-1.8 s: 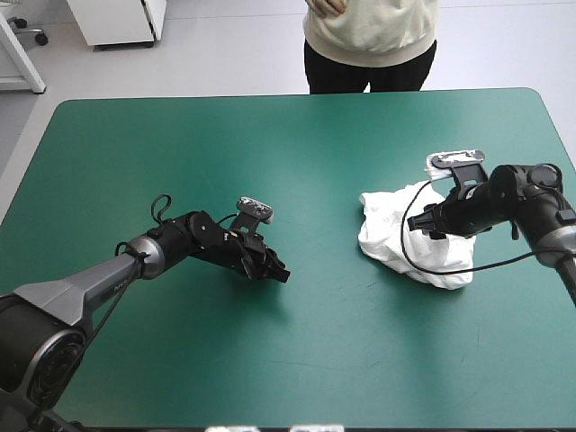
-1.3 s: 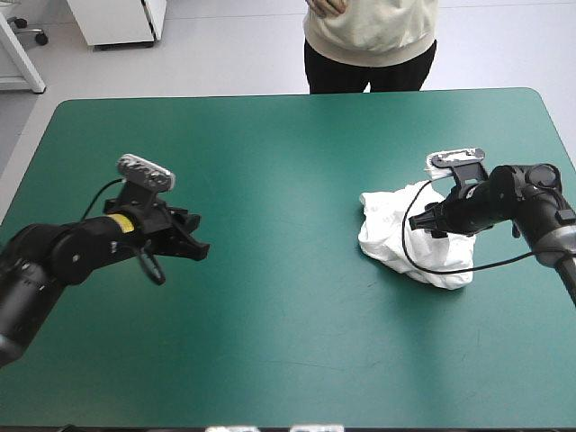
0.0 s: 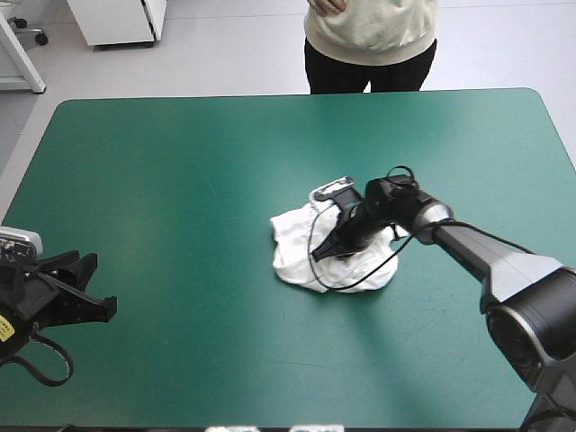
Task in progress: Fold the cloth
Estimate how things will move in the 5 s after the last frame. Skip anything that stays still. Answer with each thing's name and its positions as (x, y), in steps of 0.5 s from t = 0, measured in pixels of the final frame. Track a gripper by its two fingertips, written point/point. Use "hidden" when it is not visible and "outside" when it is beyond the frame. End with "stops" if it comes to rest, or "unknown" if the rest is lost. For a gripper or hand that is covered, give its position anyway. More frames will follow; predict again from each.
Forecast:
white T-shirt: (335, 247) (250, 270) (254, 266) (254, 266) (254, 266) (254, 266) (255, 266) (256, 266) (256, 266) (259, 260) (265, 253)
left gripper: (94, 257)/(76, 253) (95, 258)/(76, 255) (100, 260)/(75, 256) (137, 282)/(133, 255) (173, 275)/(172, 249) (190, 267)/(193, 248) (196, 263)/(197, 255) (198, 261)/(199, 257) (198, 261)/(199, 257) (194, 248)/(194, 244) (187, 229)/(187, 224)
right gripper: (342, 254)/(339, 249) (249, 269)/(246, 264) (273, 259)/(254, 235) (358, 210)/(337, 188) (367, 222)/(347, 193) (374, 225)/(354, 193) (384, 218)/(365, 186) (381, 201)/(368, 172) (355, 210)/(347, 186) (347, 207)/(341, 191) (352, 190)/(349, 182)

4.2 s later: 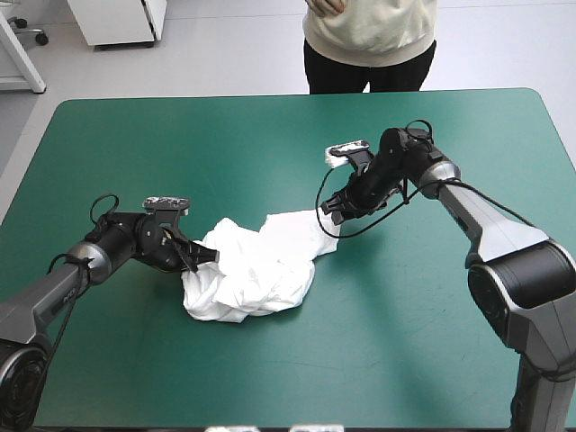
white T-shirt: (256, 266) (261, 258) (266, 248) (244, 194) (284, 179) (292, 245) (294, 265) (297, 246) (293, 252) stops
left gripper: (198, 261)/(199, 257) (191, 241)/(192, 237) (181, 218)/(181, 214) (88, 116)/(85, 111) outside (48, 75)/(43, 71) (169, 110)/(166, 105) (201, 115)/(200, 109) (208, 141)/(212, 121) (155, 138)/(161, 115) (129, 226)/(137, 198)
right gripper: (344, 219)/(337, 197) (349, 201)/(344, 188) (356, 183)/(354, 177) (424, 132)/(422, 126) (550, 96)/(548, 90) (535, 87)/(533, 80) (404, 98)/(402, 92) (403, 107)/(402, 100) (422, 129)/(415, 104) (458, 120)/(444, 90) (473, 181)/(456, 143)

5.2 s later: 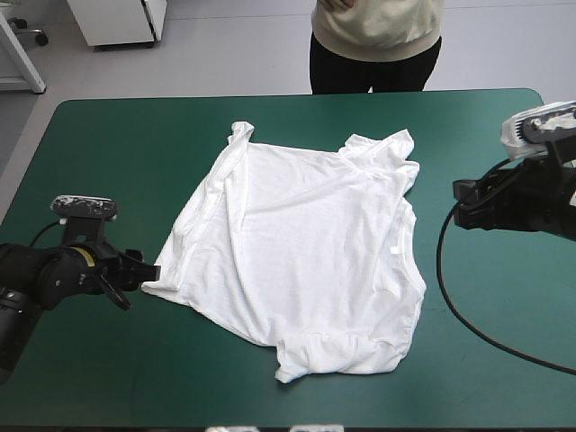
white T-shirt: (293, 252) (293, 252) (293, 252) (293, 252) (295, 234) (299, 203) (302, 172) (302, 210) (302, 241) (303, 221) (301, 222)
left gripper: (134, 284)/(140, 254) (153, 286)/(159, 261) (164, 283)/(168, 271) (166, 280)/(167, 275) outside outside outside outside (131, 123)/(128, 119) (187, 137)/(189, 127) (195, 142)/(203, 119)
right gripper: (468, 223)/(455, 184) (457, 242)/(434, 208) (439, 297)/(420, 264) (409, 342)/(396, 310) outside outside outside outside (428, 111)/(425, 105) (412, 118)/(410, 107) (415, 133)/(412, 110)

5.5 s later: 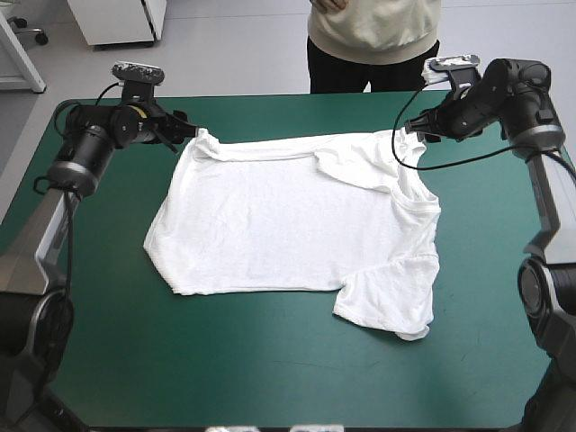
white T-shirt: (301, 222) (301, 222) (302, 222) (322, 222) (389, 230) (428, 235) stops
left gripper: (177, 139)/(184, 114) (168, 223)/(175, 194) (165, 244)/(172, 211) (162, 251)/(171, 218) (157, 242)/(167, 207) (160, 235)/(171, 200) (173, 230)/(185, 198) (192, 227)/(203, 199) (196, 227)/(207, 199) (203, 226)/(215, 199) (236, 217)/(248, 193)
right gripper: (430, 140)/(423, 113) (440, 223)/(430, 194) (409, 279)/(403, 255) (448, 257)/(446, 251) (527, 222)/(525, 217) (568, 193)/(568, 182) (557, 174)/(563, 147) (468, 227)/(460, 195) (416, 292)/(402, 264) (385, 342)/(369, 321) (385, 336)/(375, 322)

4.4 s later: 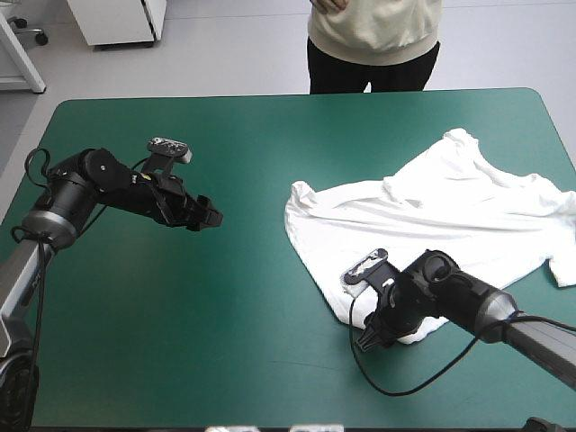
white T-shirt: (428, 235) (428, 235) (428, 235) (426, 235) (421, 234) (379, 196) (308, 156) (269, 152) (282, 158) (302, 92) (294, 86)
left gripper: (196, 228)/(208, 200) (229, 219)/(241, 194) (262, 210)/(275, 188) (282, 203)/(293, 186) (282, 196)/(286, 189) (219, 131)/(220, 126) (117, 61)/(114, 55) (27, 7)/(23, 2) (101, 7)/(97, 2) (162, 4)/(158, 1) (184, 108)/(183, 104)
right gripper: (385, 343)/(368, 320) (385, 337)/(374, 322) (385, 332)/(379, 323) (385, 329)/(382, 325) (384, 332)/(380, 327) (432, 251)/(430, 245) (486, 113)/(484, 105) (521, 19)/(521, 11) (461, 14)/(460, 8) (423, 4)/(421, 0) (386, 95)/(384, 89)

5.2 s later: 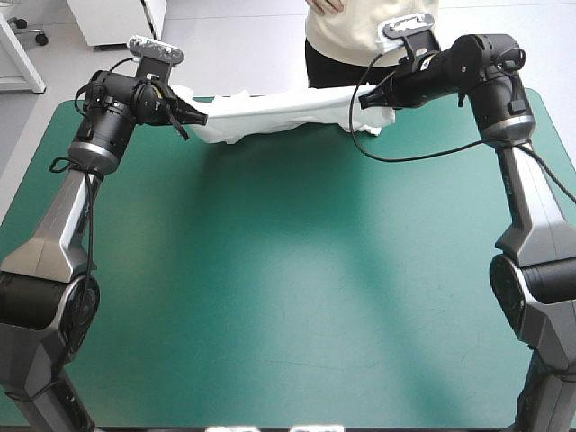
white T-shirt: (288, 112) (295, 154) (302, 212) (293, 244) (275, 258) stops
left gripper: (184, 108)/(183, 104) (184, 195)/(186, 190) (179, 276)/(180, 272) (175, 318)/(175, 313) (171, 333)/(172, 327) (154, 313)/(163, 283) (183, 257)/(190, 229) (206, 232)/(213, 207) (208, 233)/(215, 213) (209, 230)/(211, 223) (208, 231)/(209, 227)
right gripper: (386, 95)/(384, 89) (399, 192)/(397, 186) (421, 284)/(418, 279) (435, 329)/(431, 319) (444, 342)/(438, 324) (441, 313)/(434, 284) (435, 285)/(424, 256) (431, 283)/(421, 252) (427, 282)/(418, 250) (394, 273)/(385, 243) (365, 263)/(356, 234)

